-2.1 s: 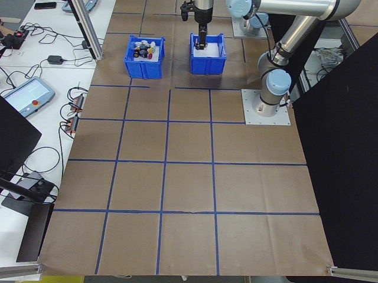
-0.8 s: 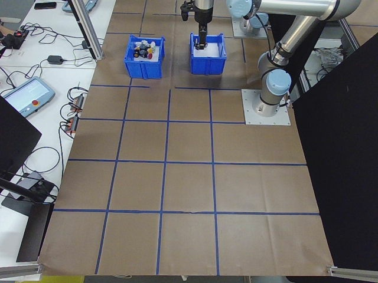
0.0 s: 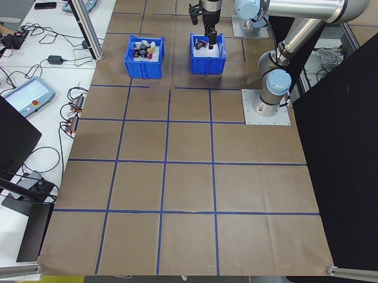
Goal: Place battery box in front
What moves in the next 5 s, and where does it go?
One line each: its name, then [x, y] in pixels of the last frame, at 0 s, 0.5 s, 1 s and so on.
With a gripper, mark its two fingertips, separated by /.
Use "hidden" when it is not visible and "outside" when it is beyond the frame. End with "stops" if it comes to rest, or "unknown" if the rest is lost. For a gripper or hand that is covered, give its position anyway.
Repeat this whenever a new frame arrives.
blue bin with colorful buttons: [145, 57] [145, 57] [145, 57] [145, 57] [145, 57] [145, 57] [144, 57] [144, 57] [141, 50] [141, 31] [147, 6]
blue bin with dark batteries: [208, 54] [208, 54] [208, 54] [208, 54] [208, 54] [208, 54] [208, 54] [208, 54] [208, 54] [206, 52] [199, 49]
robot's left gripper: [212, 49]/[207, 37] [226, 47]/[213, 38] [231, 41]/[215, 38] [226, 44]/[211, 43] [227, 45]/[213, 45] [230, 47]/[216, 47] [229, 49]/[217, 50] [226, 51]/[219, 51] [223, 52]/[223, 52] [220, 49]/[220, 49] [213, 47]/[213, 47]
robot's right gripper: outside outside [166, 10]/[155, 5] [166, 25]/[152, 22] [165, 38]/[151, 36] [166, 50]/[152, 49] [164, 57]/[158, 57] [161, 54]/[160, 54] [156, 44]/[156, 44] [153, 20]/[153, 20] [162, 2]/[162, 2]

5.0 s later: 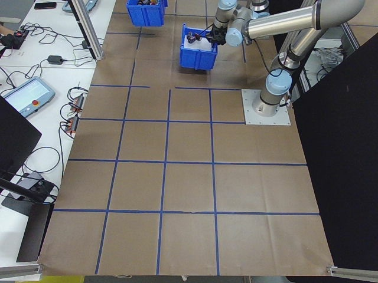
blue bin with colorful buttons: [146, 6] [156, 4] [164, 5] [171, 5] [175, 5] [176, 4] [178, 4] [180, 4] [186, 13] [192, 21] [195, 27]
blue bin with dark batteries: [199, 48] [188, 53] [164, 50] [149, 48] [145, 48] [146, 49] stops
robot's left gripper: [213, 47]/[213, 47] [202, 53]/[202, 53] [180, 50]/[180, 50] [163, 46]/[162, 46] [163, 45]/[162, 45] [164, 44]/[158, 44] [166, 44]/[156, 43] [166, 38]/[155, 37] [171, 38]/[159, 35] [180, 46]/[169, 37] [183, 51]/[182, 40]
robot's right gripper: [161, 3]/[161, 3] [171, 0]/[171, 0] [182, 1]/[182, 1] [186, 2]/[186, 2] [187, 0]/[187, 0] outside outside [192, 1]/[192, 1] [197, 5]/[197, 5] [202, 14]/[202, 14] [208, 21]/[208, 21]

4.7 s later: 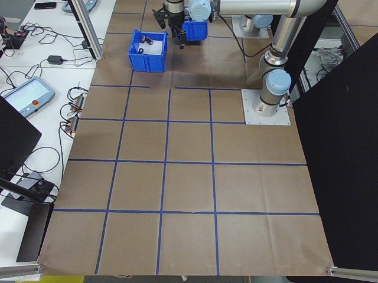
blue bin with colorful buttons: [194, 24] [196, 29] [198, 35] [200, 40] [201, 44] [201, 49] stops
robot's left gripper: [182, 48]/[175, 38] [186, 51]/[188, 40] [193, 53]/[195, 41] [190, 51]/[192, 39] [189, 51]/[191, 39] stops
robot's right gripper: [205, 17]/[205, 17] [210, 24]/[210, 24] [212, 33]/[212, 33] [215, 38]/[215, 38] [222, 41]/[209, 40] [221, 39]/[207, 37] [213, 24]/[199, 21] [197, 7]/outside outside outside outside

